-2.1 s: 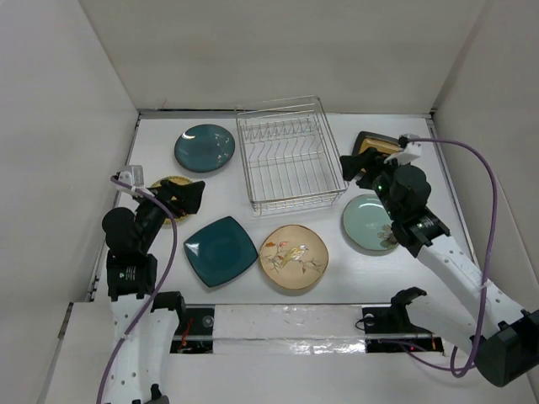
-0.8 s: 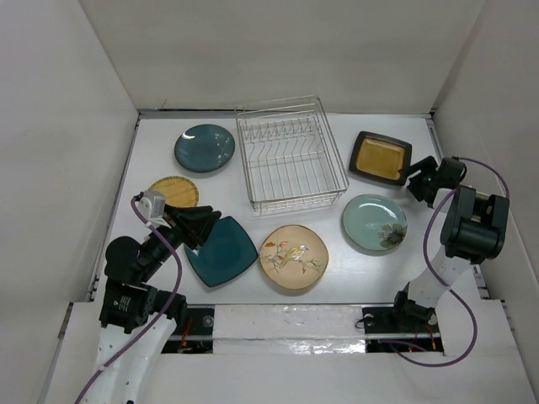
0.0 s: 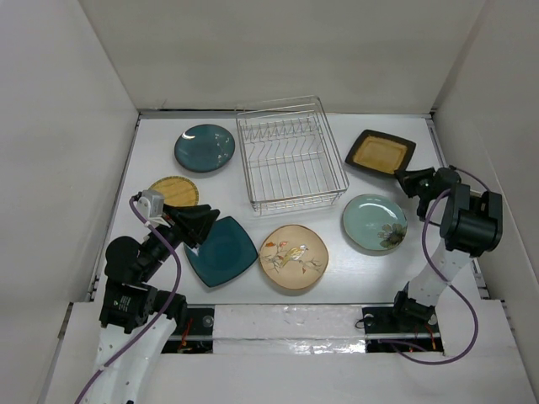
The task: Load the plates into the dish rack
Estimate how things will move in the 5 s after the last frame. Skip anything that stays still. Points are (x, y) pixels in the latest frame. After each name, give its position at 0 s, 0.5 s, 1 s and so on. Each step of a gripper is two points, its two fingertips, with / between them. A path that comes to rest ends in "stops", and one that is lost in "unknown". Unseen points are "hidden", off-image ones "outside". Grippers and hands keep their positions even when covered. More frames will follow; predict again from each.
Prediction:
black and amber square plate: (381, 153) (388, 97) (342, 95) (331, 112) (321, 120) stops
light green flower plate: (375, 222) (375, 222) (375, 222) (375, 222) (375, 222) (375, 222) (375, 222) (380, 214) (386, 190) (338, 103) (295, 100)
robot's right gripper: (395, 171)/(395, 171) (402, 117)/(402, 117) (355, 89)/(355, 89) (348, 109)/(348, 109) (329, 120)/(331, 119) (363, 128)/(363, 128) (414, 205)/(428, 224) (390, 225)/(395, 234) (411, 207)/(411, 207) (348, 96)/(348, 96) (321, 92)/(321, 92)

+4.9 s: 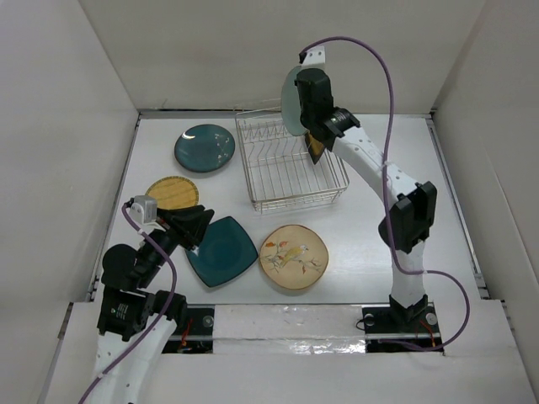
light green flower plate: (295, 100) hidden hidden (299, 125) (299, 125) (299, 125) (299, 125) (299, 125) (299, 125) hidden (299, 125)
beige bird plate: (294, 257) (294, 257) (294, 257) (294, 257) (294, 257) (294, 257) (304, 251) (299, 215) (289, 130) hidden hidden
robot's right gripper: (318, 90)/(318, 90) (322, 93)/(322, 93) (303, 114)/(305, 113) (313, 120)/(321, 120) (326, 226)/(344, 227) (318, 257)/(327, 259) (320, 252)/(320, 252) (334, 214)/(334, 214) (314, 117)/(314, 117) (308, 92)/(308, 92) (300, 110)/(300, 110)

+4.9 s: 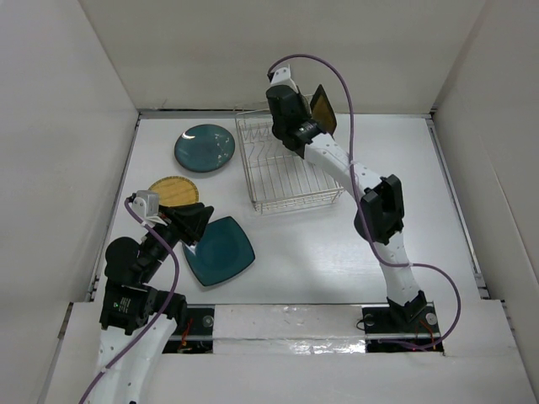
teal square plate: (219, 251) (219, 251) (219, 251) (219, 251) (220, 252) (233, 221) (258, 140) (269, 91) hidden hidden hidden
robot's left gripper: (203, 203)/(211, 205) (204, 202)/(212, 205) (207, 203)/(208, 204) (206, 202)/(209, 203) (205, 202)/(209, 203) (204, 202)/(208, 203) (204, 202)/(208, 204) (203, 203)/(207, 204) (203, 202)/(207, 203) (200, 199)/(205, 199) (197, 193)/(209, 187)
robot's right gripper: (303, 103)/(303, 103) (293, 123)/(303, 122) (295, 148)/(295, 148) (265, 250)/(276, 248) (238, 254)/(242, 256) (265, 255)/(265, 255) (292, 114)/(292, 114) (287, 111)/(287, 111) (296, 114)/(296, 114) (284, 129)/(288, 129) (272, 132)/(298, 130)

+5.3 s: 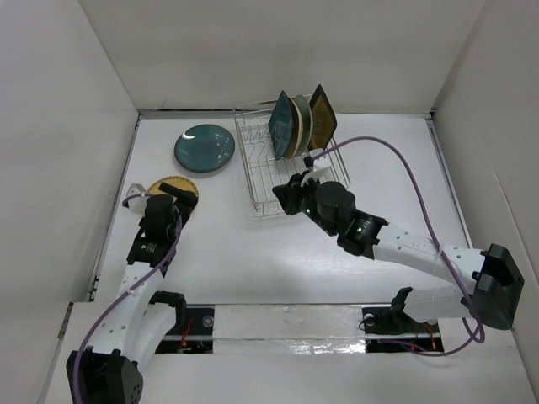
yellow woven round plate: (172, 199) (172, 199) (172, 200) (173, 198) (184, 172) (211, 176) (236, 164) (266, 98) hidden hidden (272, 132)
robot's left gripper: (176, 214)/(190, 192) (164, 238)/(167, 218) (164, 221)/(164, 218) (164, 222)/(164, 220) (162, 191)/(163, 189) (201, 188)/(202, 188) (196, 191)/(209, 189) (177, 190)/(199, 188) (179, 192)/(201, 191) (184, 192)/(202, 190) (205, 182)/(206, 181)
robot's right gripper: (274, 186)/(275, 186) (284, 206)/(292, 202) (285, 209)/(293, 205) (278, 213)/(297, 204) (261, 213)/(283, 201) (246, 175)/(265, 166) (251, 169)/(251, 168) (281, 96)/(281, 96) (285, 114)/(286, 114) (273, 130)/(278, 129) (267, 126)/(292, 121)

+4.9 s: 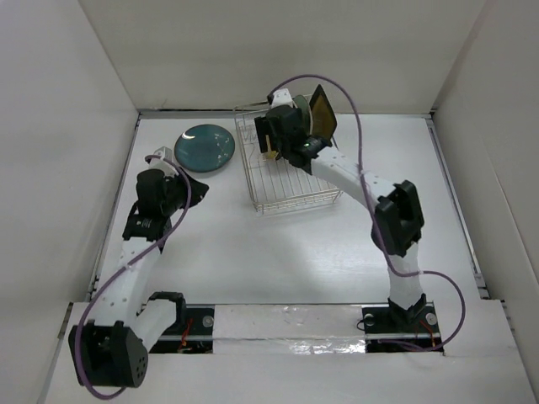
teal round plate: (205, 148) (205, 148) (204, 149) (203, 150) (195, 154) (187, 154) (211, 156) (228, 159) (247, 149) (265, 121) (254, 129)
robot's left gripper: (205, 186)/(206, 185) (190, 179)/(200, 167) (192, 177)/(198, 163) (195, 167)/(196, 165) (178, 182)/(179, 180) (170, 172)/(171, 170) (193, 177)/(194, 176) (201, 180)/(202, 178) (180, 185)/(201, 180) (187, 190)/(210, 190) (188, 192)/(211, 191)
robot's right gripper: (266, 138)/(290, 132) (284, 167)/(285, 167) (286, 193)/(291, 190) (287, 198)/(291, 195) (277, 201)/(290, 193) (248, 167)/(272, 159) (240, 151)/(262, 144) (244, 157)/(245, 157) (277, 131)/(278, 131) (287, 106)/(289, 106) (267, 125)/(269, 125)

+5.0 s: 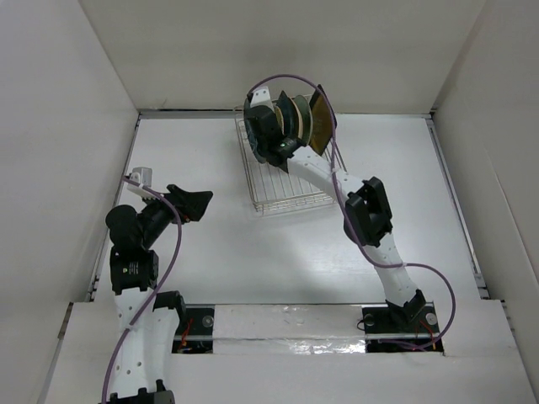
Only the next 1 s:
robot's right gripper: (267, 125)/(269, 125) (250, 128)/(271, 123) (314, 128)/(314, 128)

